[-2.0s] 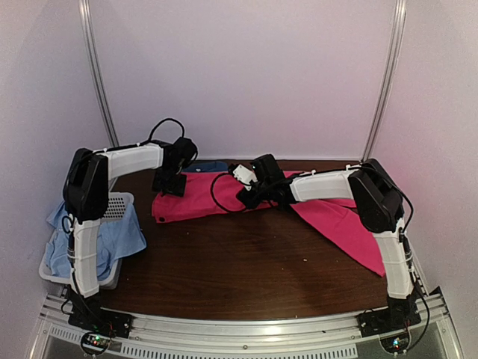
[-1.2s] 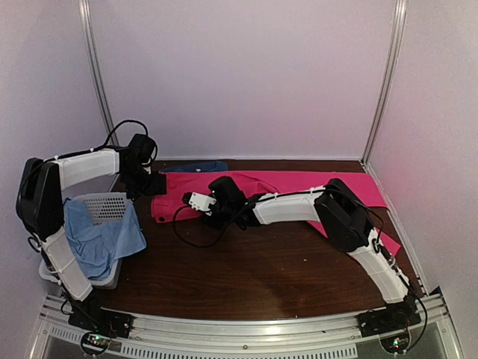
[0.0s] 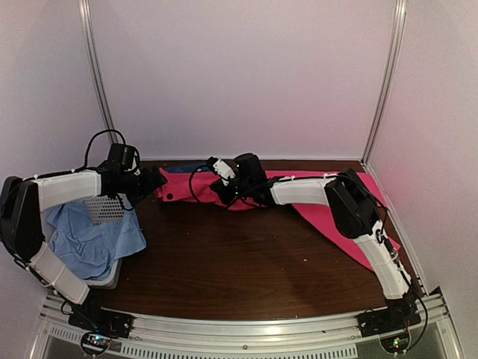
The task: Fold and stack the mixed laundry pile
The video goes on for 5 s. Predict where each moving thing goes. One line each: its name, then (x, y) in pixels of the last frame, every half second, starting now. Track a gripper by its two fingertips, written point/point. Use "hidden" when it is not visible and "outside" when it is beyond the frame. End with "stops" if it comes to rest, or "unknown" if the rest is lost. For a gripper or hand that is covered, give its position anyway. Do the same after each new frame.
pink trousers: (297, 200) (298, 200) (299, 200) (301, 200) (300, 202) (290, 205) (276, 213) (257, 228) (239, 228) stops
light blue shirt: (92, 239) (92, 239) (92, 239) (92, 239) (92, 239) (92, 239) (91, 240) (88, 241) (84, 243) stops
left gripper: (166, 182)/(161, 173) (171, 180)/(167, 173) (177, 179)/(172, 173) (174, 167)/(170, 162) (177, 158)/(174, 153) (172, 142)/(170, 138) (151, 146)/(150, 142) (106, 193)/(107, 188) (80, 205)/(81, 198) (125, 204)/(130, 188) (210, 228)/(229, 219)
right gripper: (211, 186)/(226, 203) (211, 186)/(226, 203) (211, 185)/(227, 202) (212, 184)/(228, 201) (220, 176)/(234, 191) (266, 178)/(277, 194) (308, 194)/(318, 209) (311, 229)/(322, 240) (302, 252)/(315, 261) (309, 211)/(319, 220) (306, 194)/(314, 201)

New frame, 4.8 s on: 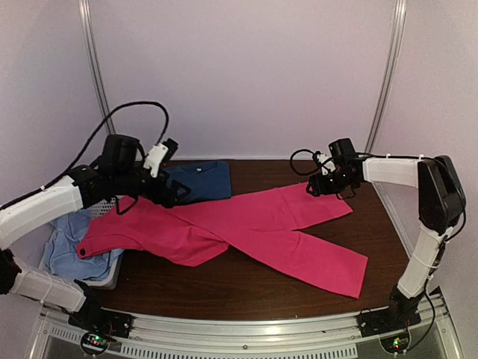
pink trousers: (236, 230) (236, 230) (234, 235) (232, 237) (232, 239) (232, 239) (232, 239) (227, 237) (220, 234) (217, 232) (217, 232)
left gripper: (174, 205)/(190, 191) (253, 255)/(276, 252) (273, 281)/(296, 283) (276, 293)/(297, 298) (272, 300)/(292, 307) (260, 299)/(283, 309) (260, 296)/(286, 304) (263, 276)/(288, 281) (266, 247)/(286, 248) (267, 232)/(285, 230) (268, 232)/(286, 230)
right gripper: (307, 189)/(315, 196) (305, 200)/(312, 207) (315, 215)/(323, 223) (316, 223)/(326, 230) (316, 228)/(327, 233) (315, 228)/(326, 233) (319, 220)/(331, 228) (326, 217)/(337, 226) (332, 220)/(341, 229) (333, 221)/(342, 228) (329, 223)/(340, 227)

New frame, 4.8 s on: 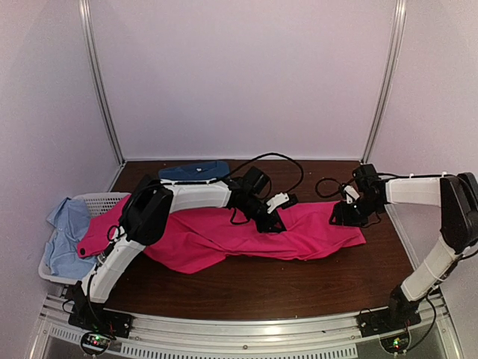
pink trousers: (217, 232) (217, 232) (217, 232) (217, 231) (223, 228) (223, 228) (223, 229) (223, 229) (228, 221) stops
left gripper: (267, 232)/(285, 230) (268, 231)/(286, 230) (268, 231)/(287, 229) (262, 223)/(281, 221) (218, 190)/(235, 184) (197, 204)/(209, 201) (177, 218)/(184, 217) (171, 220)/(177, 219) (160, 199)/(167, 197) stops
right gripper: (330, 221)/(341, 226) (328, 225)/(339, 228) (330, 224)/(338, 227) (332, 220)/(337, 223) (346, 193)/(348, 198) (350, 200)/(352, 205) (354, 206)/(357, 212) (355, 207)/(357, 212) (361, 195)/(362, 201) stops

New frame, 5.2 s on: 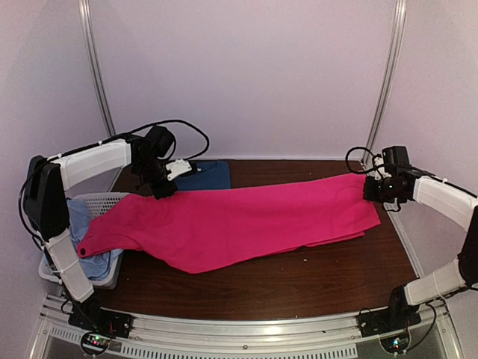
pink trousers: (229, 221) (223, 227) (221, 227) (220, 226) (219, 230) (219, 230) (227, 230) (240, 230) (254, 230) (261, 230) (261, 230)
white laundry basket: (88, 242) (88, 242) (88, 242) (88, 242) (88, 242) (88, 242) (93, 241) (101, 240) (109, 239) stops
light blue shirt: (83, 243) (83, 243) (83, 243) (83, 243) (83, 243) (83, 243) (88, 243) (97, 243) (106, 244) (110, 244) (110, 244)
left gripper: (164, 197)/(170, 195) (164, 201)/(170, 200) (164, 202)/(170, 200) (160, 198)/(167, 197) (155, 196)/(169, 192) (152, 179)/(168, 172) (143, 183)/(158, 175) (127, 195)/(141, 186) (111, 206)/(124, 198) (108, 222)/(122, 210) (115, 239)/(133, 222)
right gripper: (364, 193)/(365, 199) (355, 203)/(357, 208) (352, 203)/(354, 208) (350, 203)/(352, 209) (349, 202)/(355, 209) (344, 213)/(353, 217) (348, 210)/(352, 213) (360, 203)/(364, 207) (372, 197)/(375, 201) (378, 194)/(381, 198) (377, 194)/(380, 198)

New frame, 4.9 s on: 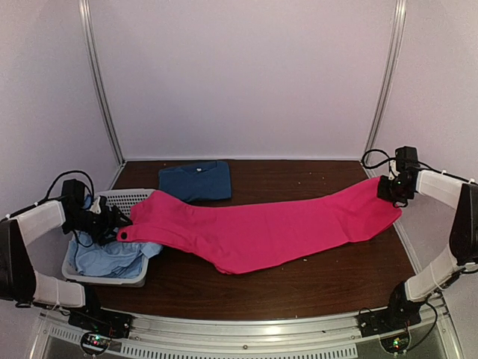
pink trousers: (261, 230) (262, 229) (266, 228) (270, 227) (273, 227) (275, 227) (281, 227) (288, 229) (280, 229) (263, 231) (257, 234)
white laundry basket: (113, 239) (113, 239) (113, 239) (113, 239) (113, 239) (110, 238) (102, 238) (94, 239) stops
light blue shirt: (110, 244) (111, 242) (113, 239) (115, 238) (116, 241) (115, 241) (108, 238) (100, 235) stops
left gripper: (115, 239)/(132, 223) (120, 230)/(137, 213) (130, 204)/(139, 195) (131, 197)/(136, 192) (115, 221)/(125, 214) (95, 232)/(106, 224) (92, 211)/(101, 205) (113, 186)/(121, 180) (165, 211)/(178, 205) (180, 222)/(192, 217) (184, 231)/(196, 228)
right gripper: (377, 194)/(380, 198) (378, 191)/(381, 196) (381, 185)/(384, 190) (385, 183)/(387, 187) (390, 185)/(393, 190) (394, 186)/(397, 190) (397, 185)/(400, 190) (398, 183)/(401, 187) (370, 176)/(372, 180) (308, 186)/(311, 191) (285, 209)/(289, 213)

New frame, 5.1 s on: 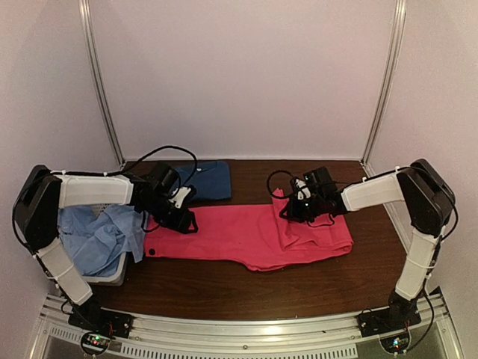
pink trousers: (256, 235) (273, 238) (293, 236) (297, 237) (280, 240) (279, 241) (278, 241) (273, 245) (259, 259) stops
left gripper: (184, 233)/(197, 230) (214, 239)/(226, 236) (242, 232)/(255, 227) (243, 234)/(258, 229) (213, 250)/(228, 245) (260, 221)/(280, 215) (272, 219)/(291, 215) (259, 229)/(276, 226) (232, 243)/(251, 241) (251, 229)/(271, 227) (252, 237)/(272, 236)
right gripper: (280, 214)/(284, 218) (327, 207)/(330, 211) (372, 185)/(375, 189) (395, 177)/(398, 182) (391, 187)/(393, 193) (388, 191)/(391, 196) (387, 192)/(390, 197) (387, 194)/(389, 199) (386, 201)/(389, 206) stops

